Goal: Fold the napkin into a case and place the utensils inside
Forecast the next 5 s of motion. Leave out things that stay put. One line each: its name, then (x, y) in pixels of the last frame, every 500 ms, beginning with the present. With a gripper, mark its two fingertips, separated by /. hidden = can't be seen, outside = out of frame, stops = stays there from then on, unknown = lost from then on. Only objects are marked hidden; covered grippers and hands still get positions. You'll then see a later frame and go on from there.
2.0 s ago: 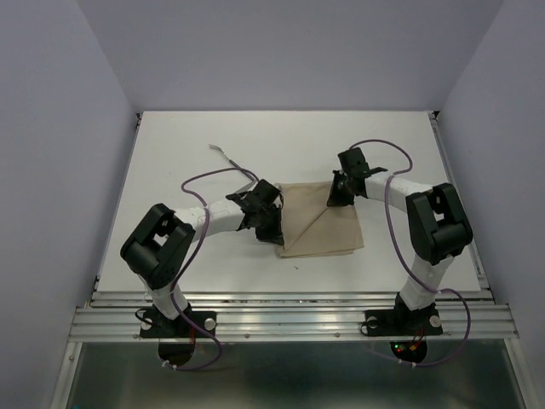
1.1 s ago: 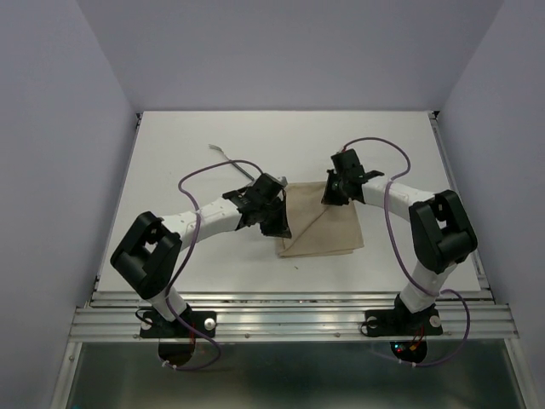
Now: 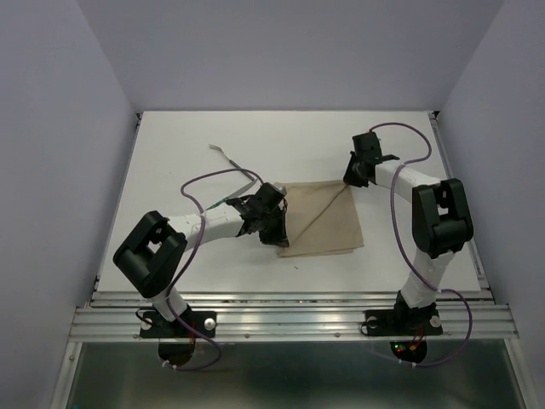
beige cloth napkin: (318, 219) (318, 221) (313, 233) (313, 233) (313, 233) (313, 233) (313, 233) (314, 227) (320, 218) stops
robot's left gripper: (288, 244)/(288, 244) (289, 247)/(289, 247) (277, 258)/(277, 258) (277, 252)/(277, 252) (271, 261)/(271, 261) (260, 230)/(260, 230) (261, 229)/(261, 229) (256, 224)/(256, 224) (245, 217)/(256, 214) (238, 215)/(258, 207) (236, 213)/(256, 204)
robot's right gripper: (347, 182)/(347, 182) (346, 185)/(346, 185) (349, 206)/(349, 206) (345, 190)/(345, 190) (343, 197)/(343, 197) (347, 208)/(348, 209) (349, 217)/(351, 218) (345, 198)/(347, 199) (328, 179)/(338, 180) (293, 234)/(309, 228) (289, 250)/(303, 242)

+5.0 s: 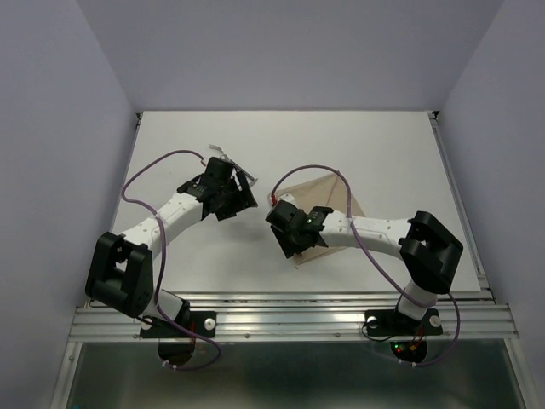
beige cloth napkin: (320, 218) (320, 218) (320, 218) (319, 219) (317, 221) (317, 222) (315, 222) (304, 218) (259, 210) (220, 215) (236, 225)
robot's left gripper: (236, 213)/(256, 204) (241, 213)/(259, 204) (252, 218)/(269, 209) (261, 220)/(277, 212) (267, 217)/(280, 210) (272, 216)/(278, 212) (275, 216)/(275, 216) (266, 204)/(266, 204) (225, 189)/(225, 189) (171, 161)/(171, 161) (246, 184)/(246, 184)
robot's right gripper: (289, 249)/(303, 242) (291, 252)/(297, 249) (293, 250)/(293, 250) (291, 253)/(291, 253) (290, 252)/(290, 252) (291, 252)/(291, 252) (291, 251)/(291, 251) (281, 249)/(281, 249) (239, 239)/(239, 239) (188, 225)/(188, 225) (258, 239)/(258, 239)

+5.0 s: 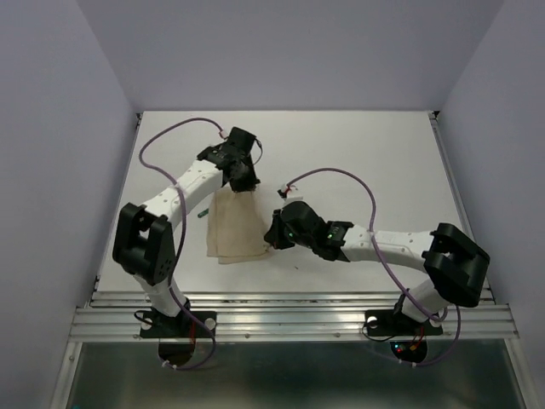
beige cloth napkin: (238, 226) (261, 233) (271, 233) (277, 227) (280, 222) stops
robot's left gripper: (251, 187)/(251, 187) (294, 202)/(294, 202) (307, 208)/(307, 208) (308, 196)/(308, 196) (309, 195)/(310, 195) (304, 194)/(326, 192) (291, 163)/(315, 159) (243, 182)/(266, 175) (231, 198)/(254, 190) stops
robot's right gripper: (263, 240)/(263, 240) (297, 250)/(297, 250) (309, 253)/(309, 253) (307, 261)/(323, 260) (330, 232)/(354, 238) (350, 223)/(372, 234) (335, 217)/(358, 227) (312, 203)/(327, 207) (304, 185)/(304, 185) (308, 184)/(313, 185) (307, 181)/(321, 185)

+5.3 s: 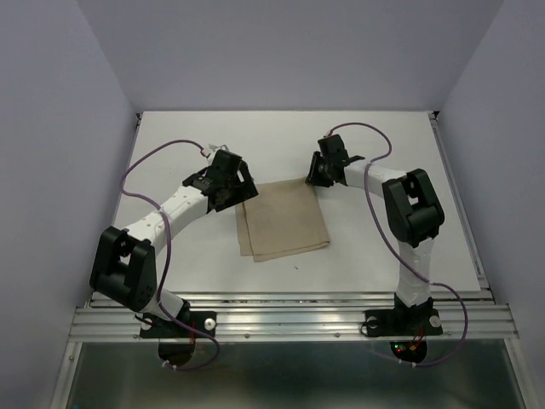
beige cloth napkin: (282, 220) (286, 219) (292, 216) (299, 213) stops
robot's left gripper: (232, 203)/(254, 194) (232, 206)/(254, 197) (241, 204)/(262, 195) (247, 220)/(258, 216) (257, 233)/(261, 231) stops
robot's right gripper: (308, 181)/(313, 183) (312, 183)/(312, 183) (330, 182)/(331, 182) (331, 182)/(342, 184) (283, 193)/(294, 193) (271, 188)/(284, 187) (264, 185)/(275, 185) (273, 184)/(273, 184) (273, 182)/(273, 182) (270, 180)/(270, 180) (266, 185)/(278, 185)

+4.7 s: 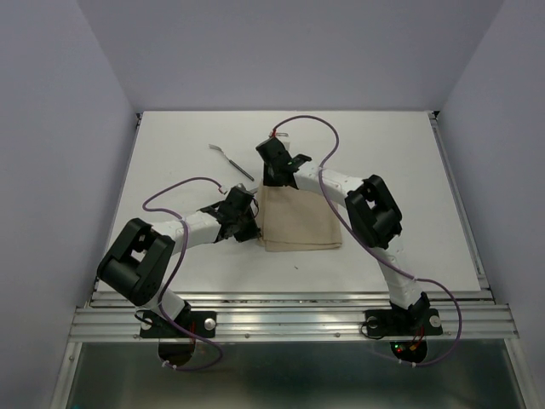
robot's right gripper: (270, 180)/(270, 180) (276, 187)/(286, 187) (270, 231)/(278, 230) (264, 241)/(272, 239) (268, 239)/(268, 239) (272, 238)/(272, 238) (273, 244)/(273, 244) (267, 246)/(275, 245) (267, 242)/(276, 241) (268, 228)/(277, 227) (259, 203)/(272, 202)

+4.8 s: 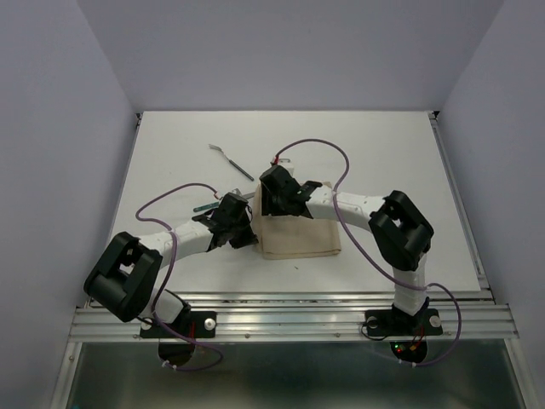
beige cloth napkin: (296, 220) (296, 220) (296, 220) (296, 220) (296, 220) (296, 220) (296, 220) (296, 220) (296, 220) (305, 223) (312, 226)
robot's left gripper: (256, 240)/(256, 240) (257, 240)/(257, 240) (256, 240)/(256, 240) (257, 239)/(257, 239) (257, 239)/(257, 239) (257, 240)/(257, 240) (252, 240)/(260, 237) (247, 222)/(257, 218) (261, 221)/(269, 219) (278, 228)/(286, 227) (271, 204)/(280, 203)
robot's right gripper: (264, 209)/(276, 209) (258, 198)/(267, 197) (264, 197)/(269, 197) (267, 197)/(267, 197) (268, 194)/(268, 194) (268, 194)/(268, 194) (268, 187)/(284, 187) (329, 216)/(332, 216) (333, 236)/(336, 237) (346, 233)/(348, 234) (354, 230)/(354, 230)

